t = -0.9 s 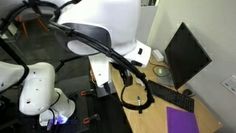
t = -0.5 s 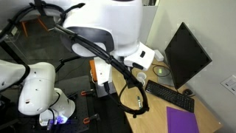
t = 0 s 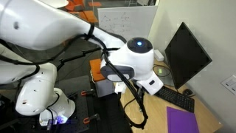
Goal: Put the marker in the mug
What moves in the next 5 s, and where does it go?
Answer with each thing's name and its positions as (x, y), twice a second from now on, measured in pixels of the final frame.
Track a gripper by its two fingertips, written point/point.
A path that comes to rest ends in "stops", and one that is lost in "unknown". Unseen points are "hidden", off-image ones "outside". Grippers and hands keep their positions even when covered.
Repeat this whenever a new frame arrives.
green-capped marker: (140, 104) hidden hidden hidden (140, 104) (140, 104) (140, 104) (140, 104) (140, 104) (144, 103) (147, 96)
gripper: (141, 99)/(142, 85) (140, 115)/(146, 103) (135, 113)/(144, 106) (129, 108)/(138, 104) (129, 108)/(138, 104) (133, 106)/(142, 102) (136, 105)/(145, 103) (138, 106)/(144, 105) (139, 107)/(141, 107) (144, 107)/(146, 106) (150, 101)/(152, 100)

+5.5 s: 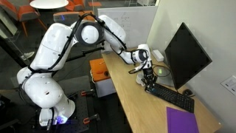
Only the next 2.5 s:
green-capped marker: (150, 88) (147, 83) (145, 79) (143, 78) stops
gripper: (151, 89)/(153, 89) (147, 80)/(149, 79) (144, 78)/(146, 77) (144, 79)/(145, 78) (143, 79)/(147, 76) (140, 81)/(147, 77)

